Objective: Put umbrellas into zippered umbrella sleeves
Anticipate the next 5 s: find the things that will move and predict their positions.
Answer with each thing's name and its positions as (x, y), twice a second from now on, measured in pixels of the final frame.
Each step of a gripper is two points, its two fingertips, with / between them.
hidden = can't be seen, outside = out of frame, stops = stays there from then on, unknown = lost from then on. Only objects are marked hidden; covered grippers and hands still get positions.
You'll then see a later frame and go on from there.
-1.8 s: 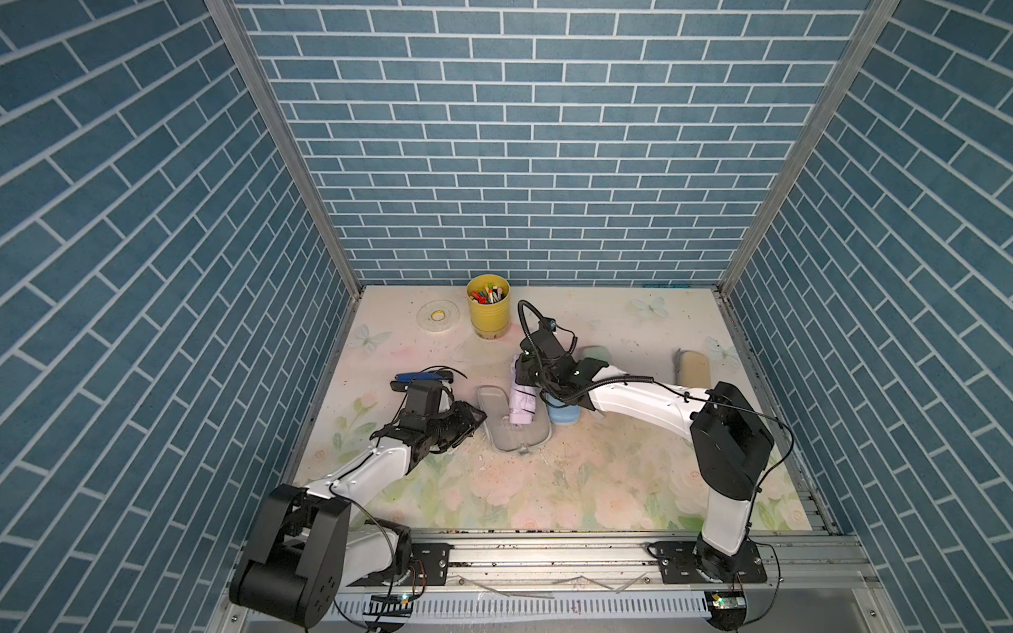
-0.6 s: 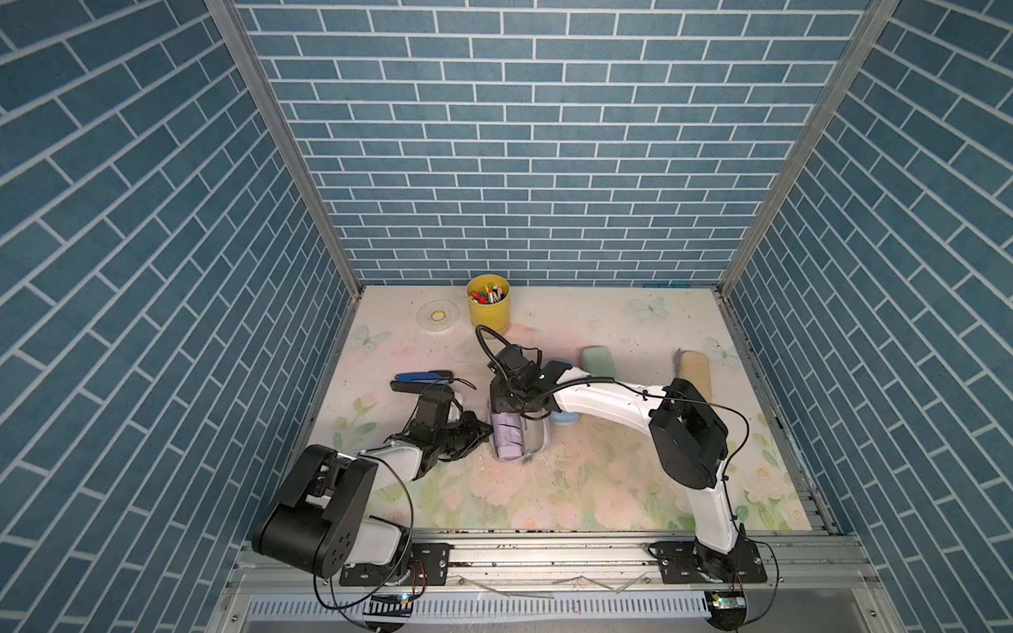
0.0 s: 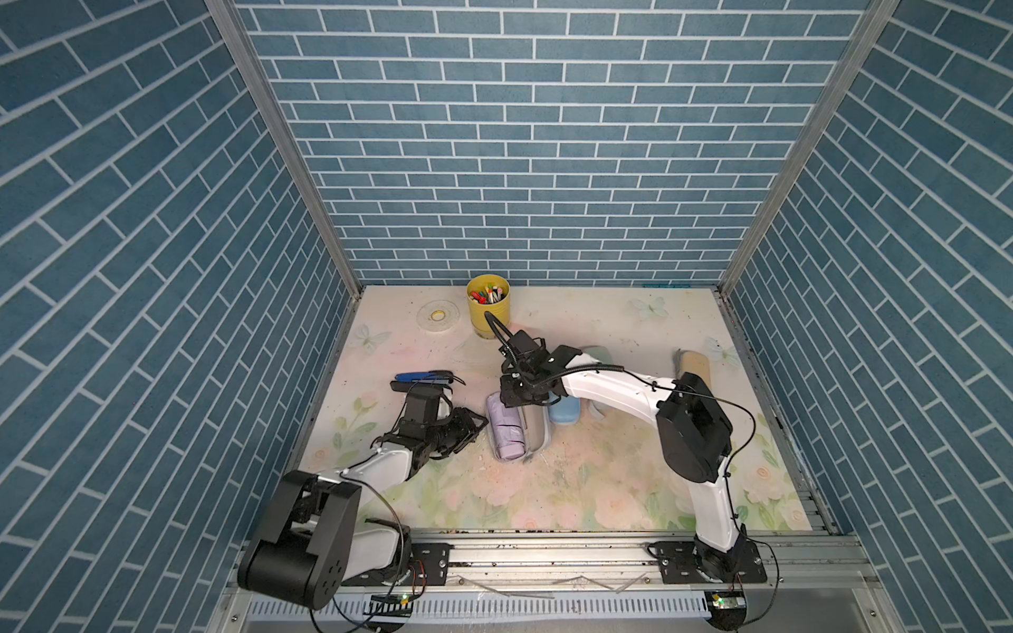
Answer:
purple zippered umbrella sleeve: (516, 426) (516, 424) (510, 423) (507, 423) (505, 423) (505, 418) (514, 385) (510, 376) stops
robot's left gripper: (478, 431)/(488, 422) (486, 434)/(499, 423) (479, 431)/(491, 420) (484, 439)/(502, 426) (490, 438)/(499, 431) (483, 433)/(496, 420) (484, 419)/(502, 400) (513, 398)/(521, 390) stops
robot's right gripper: (502, 397)/(517, 395) (524, 398)/(547, 400) (494, 421)/(515, 420) (517, 406)/(535, 410) (505, 415)/(521, 419) (505, 411)/(508, 413) (517, 378)/(520, 380) (510, 373)/(513, 376) (543, 378)/(554, 373) (524, 396)/(533, 385) (525, 398)/(534, 387)

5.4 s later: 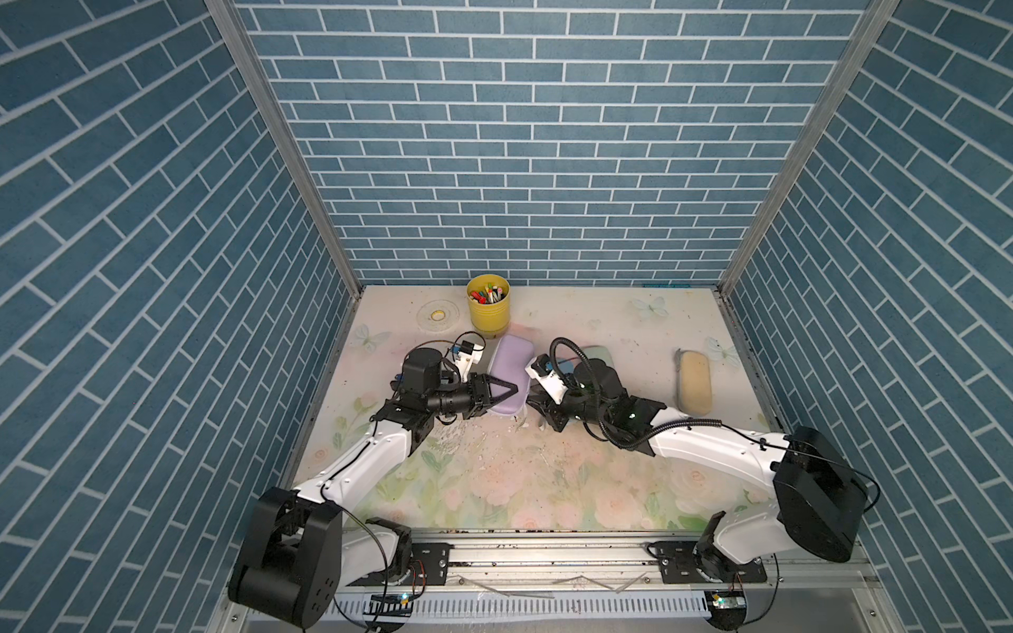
purple zippered umbrella sleeve: (510, 375) (513, 380) (517, 384) (526, 392) (537, 400) (537, 396) (538, 392) (533, 370) (533, 352) (520, 354) (506, 347)
robot's left gripper: (513, 394)/(517, 389) (512, 396)/(517, 391) (518, 400)/(523, 397) (523, 411)/(529, 407) (534, 420)/(538, 417) (532, 415)/(537, 412) (535, 411)/(540, 410) (476, 378)/(489, 362) (502, 387)/(517, 365) (512, 356)/(516, 346) (500, 345)/(502, 339)
robot's right gripper: (524, 399)/(531, 390) (526, 394)/(527, 393) (541, 349)/(541, 348) (566, 344)/(582, 340) (545, 361)/(552, 363) (561, 358)/(570, 365) (538, 373)/(542, 376) (543, 354)/(547, 358) (539, 344)/(542, 351) (535, 346)/(538, 356) (555, 359)/(566, 365)

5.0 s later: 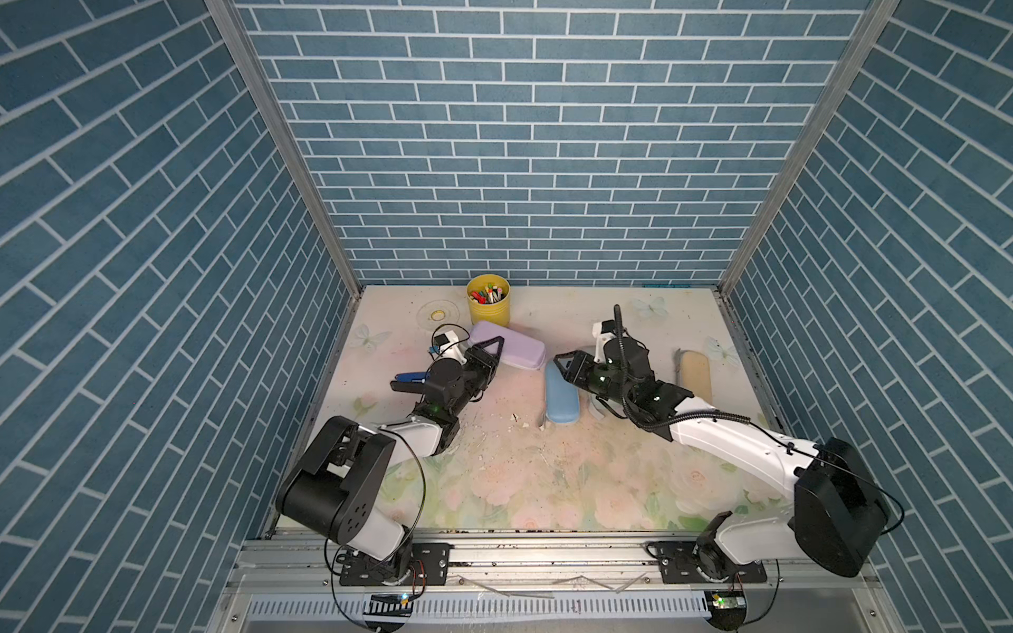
purple zippered umbrella sleeve: (506, 347) (508, 350) (511, 350) (512, 349) (514, 353) (521, 362) (541, 374) (540, 370) (532, 351) (529, 348) (521, 342)
robot's left gripper: (500, 345)/(502, 339) (503, 348)/(505, 342) (504, 347)/(506, 341) (506, 346)/(509, 339) (507, 347)/(509, 340) (516, 357)/(519, 353) (540, 373)/(543, 370) (516, 365)/(523, 357) (515, 391)/(525, 375) (518, 363)/(519, 356) (509, 355)/(512, 348)
robot's right gripper: (555, 359)/(566, 365) (537, 382)/(552, 377) (538, 377)/(540, 376) (549, 369)/(551, 367) (551, 359)/(551, 359) (565, 357)/(583, 349) (532, 344)/(541, 348) (527, 339)/(530, 341) (541, 315)/(545, 321) (537, 320)/(543, 331) (544, 361)/(560, 360)

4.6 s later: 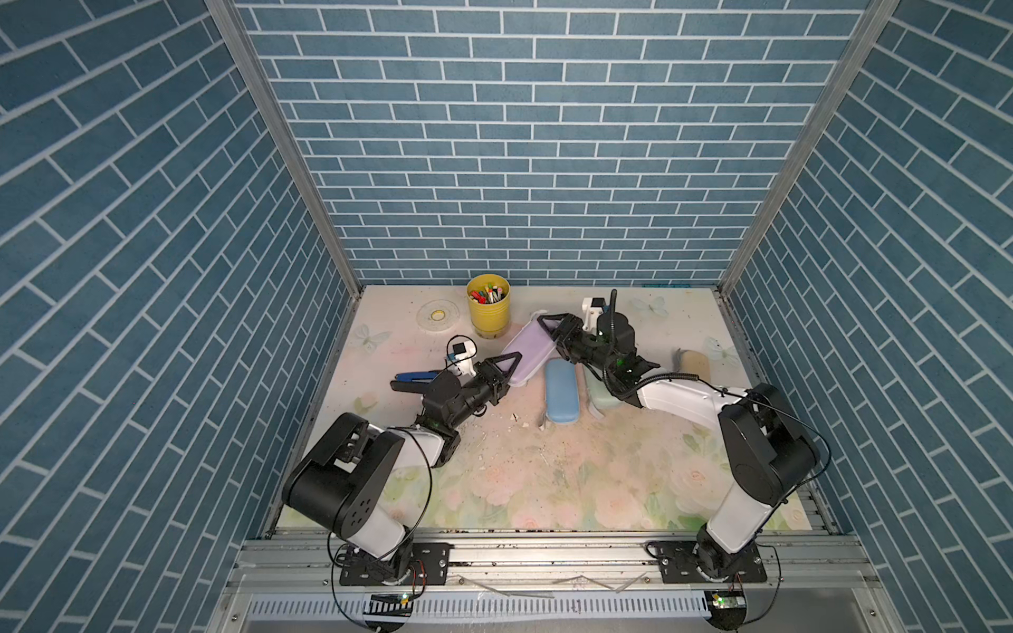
purple zippered umbrella sleeve: (529, 348) (519, 340) (523, 343) (526, 348) (529, 353) (528, 355) (531, 362) (535, 364) (536, 360) (523, 352) (506, 346)
robot's left gripper: (519, 362)/(520, 355) (509, 351)/(512, 345) (513, 354)/(516, 348) (513, 353)/(516, 347) (513, 361)/(516, 356) (507, 361)/(510, 357) (514, 367)/(518, 364) (517, 368)/(521, 364) (514, 362)/(521, 355) (501, 378)/(511, 360) (508, 350)/(510, 341)
robot's right gripper: (539, 318)/(545, 331) (533, 375)/(550, 370) (517, 380)/(529, 374) (521, 375)/(522, 375) (564, 348)/(565, 348) (571, 342)/(591, 335) (559, 341)/(570, 348) (569, 339)/(577, 347) (548, 349)/(550, 352) (547, 332)/(551, 339) (523, 341)/(528, 353)

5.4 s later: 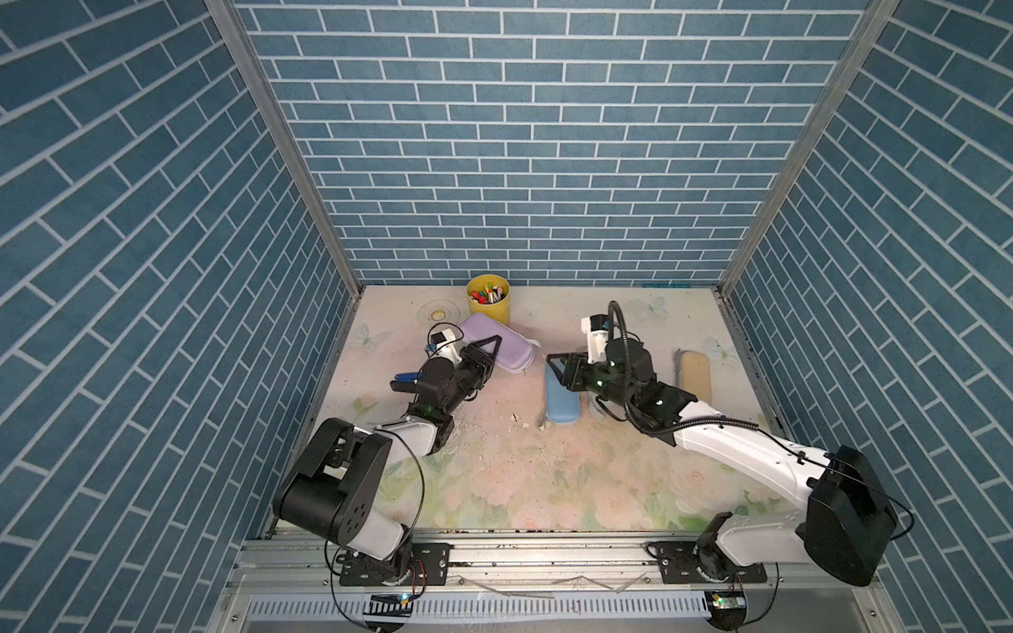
purple zippered umbrella sleeve: (499, 343) (500, 345) (500, 344) (511, 343) (513, 359) (516, 396) (506, 400) stops
robot's left gripper: (498, 344)/(499, 338) (501, 347)/(503, 340) (501, 346)/(503, 339) (511, 346)/(515, 340) (511, 360)/(517, 356) (511, 397)/(524, 393) (476, 371)/(510, 373) (384, 382)/(425, 376) (380, 364)/(421, 358) (386, 376)/(425, 372) (387, 375)/(426, 371)
robot's right gripper: (548, 358)/(561, 358) (522, 379)/(535, 372) (525, 375)/(525, 374) (545, 364)/(545, 364) (549, 375)/(557, 368) (584, 363)/(596, 357) (633, 342)/(653, 340) (688, 388)/(712, 392) (686, 377)/(710, 381) (681, 375)/(720, 382) (680, 375)/(719, 381)

